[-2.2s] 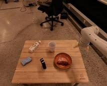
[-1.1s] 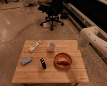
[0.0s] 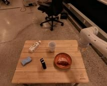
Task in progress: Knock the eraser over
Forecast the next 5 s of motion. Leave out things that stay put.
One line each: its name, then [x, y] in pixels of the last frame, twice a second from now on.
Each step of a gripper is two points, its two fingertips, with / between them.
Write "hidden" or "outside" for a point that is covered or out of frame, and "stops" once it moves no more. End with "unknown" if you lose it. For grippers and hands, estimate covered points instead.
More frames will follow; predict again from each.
robot's right gripper: [81, 51]/[74, 50] [80, 51]/[73, 50] [80, 51]/[74, 50] [77, 52]/[70, 51] [76, 52]/[70, 51] [76, 53]/[69, 52] [76, 52]/[69, 51] [77, 53]/[70, 52] [77, 53]/[70, 52] [74, 53]/[67, 52] [74, 54]/[68, 53]

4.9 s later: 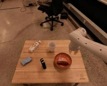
robot's right gripper: [75, 54]/[68, 53] [74, 55]/[67, 54] [72, 54]/[65, 54] [73, 55]/[67, 54] [73, 55]/[66, 55] [71, 55]/[65, 55] [72, 55]/[65, 55] [68, 56]/[62, 56] [68, 57]/[61, 57] [67, 57]/[60, 57] [63, 59]/[56, 59]

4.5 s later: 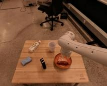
robot's right gripper: [67, 57]/[60, 57] [63, 59]/[56, 59] [62, 59]/[55, 60] [60, 61]/[53, 62] [59, 63]/[52, 64] [58, 64]/[51, 65] [55, 64]/[48, 65] [56, 64]/[49, 65] [54, 64]/[47, 65] [52, 63]/[46, 65] [52, 63]/[45, 64]

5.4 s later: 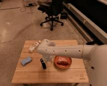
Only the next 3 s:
robot's right gripper: [52, 63]/[46, 65] [52, 64]/[46, 65] [52, 63]/[46, 65] [52, 63]/[45, 64] [50, 63]/[44, 65] stops

